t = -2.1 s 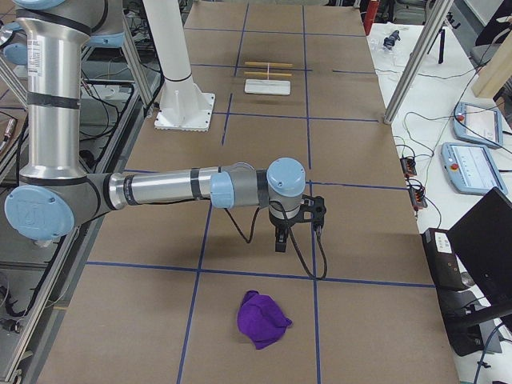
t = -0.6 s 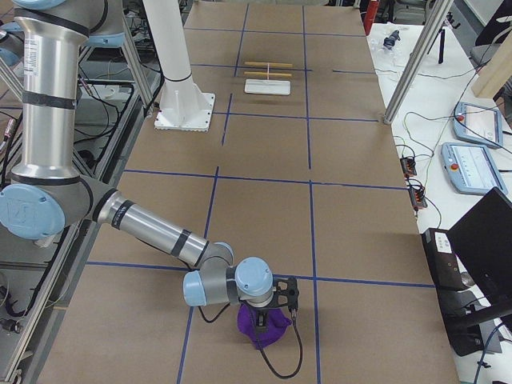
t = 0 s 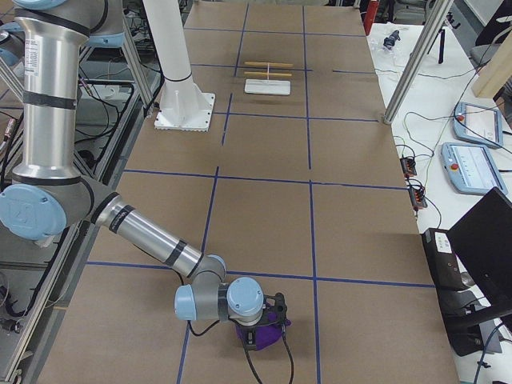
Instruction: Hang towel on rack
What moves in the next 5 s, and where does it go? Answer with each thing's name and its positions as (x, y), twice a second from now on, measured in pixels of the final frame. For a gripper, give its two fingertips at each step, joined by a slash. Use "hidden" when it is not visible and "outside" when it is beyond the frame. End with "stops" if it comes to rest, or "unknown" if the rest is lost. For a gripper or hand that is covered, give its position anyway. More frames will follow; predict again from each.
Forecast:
purple towel: (262, 319) (265, 319) (267, 319) (284, 272) (306, 210) (327, 148) (312, 110) (296, 72) (280, 60) (276, 58) (273, 57)
left gripper: (251, 349)/(251, 343) (255, 343)/(255, 339) (259, 337)/(259, 334) (277, 282)/(278, 279) (300, 213)/(300, 210) (322, 143)/(323, 141) (304, 105)/(305, 102) (286, 68)/(287, 65) (271, 58)/(272, 56) (267, 57)/(269, 55) (265, 56)/(266, 54)
right gripper: outside outside outside outside outside outside outside (316, 24)/(322, 24) (302, 44)/(311, 41) (295, 52)/(303, 50) (288, 59)/(294, 58)

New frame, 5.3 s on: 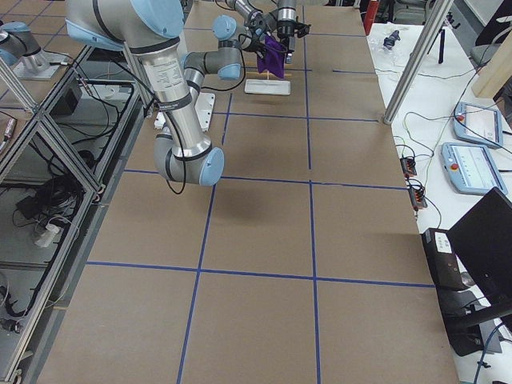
purple towel: (271, 57) (277, 64) (283, 70) (288, 77) (291, 73) (294, 68) (290, 65) (277, 63) (264, 61) (260, 60) (261, 64)
left gripper: (263, 56)/(265, 54) (262, 59)/(265, 56) (261, 61)/(265, 58) (260, 64)/(266, 60) (264, 85)/(268, 82) (267, 107)/(271, 105) (273, 130)/(277, 128) (282, 154)/(288, 151) (291, 177)/(299, 174) (295, 189)/(304, 185) (296, 204)/(305, 201)
right gripper: (284, 62)/(290, 63) (285, 62)/(290, 62) (286, 61)/(290, 62) (287, 61)/(290, 61) (291, 54)/(294, 54) (295, 48)/(298, 47) (293, 42)/(296, 41) (281, 39)/(284, 37) (270, 35)/(272, 33) (269, 34)/(272, 32) (278, 30)/(281, 28)

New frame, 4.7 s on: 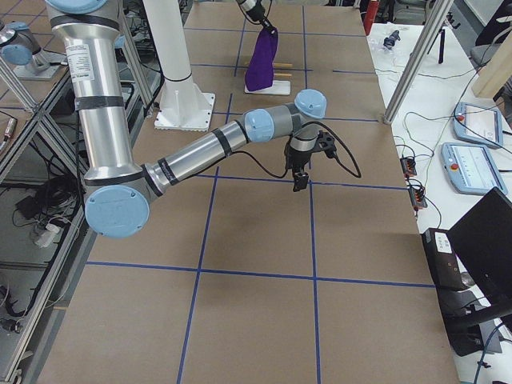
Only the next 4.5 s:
purple towel: (261, 61) (260, 67) (260, 74) stops
left gripper: (296, 191)/(306, 188) (296, 214)/(305, 212) (295, 238)/(305, 237) (294, 252)/(303, 251) (293, 256)/(299, 255) (290, 262)/(295, 261) (290, 272)/(293, 270) (290, 279)/(292, 277) stops
right gripper: (271, 34)/(274, 31) (284, 28)/(287, 25) (296, 21)/(299, 20) (302, 18)/(306, 17) outside outside outside outside outside outside

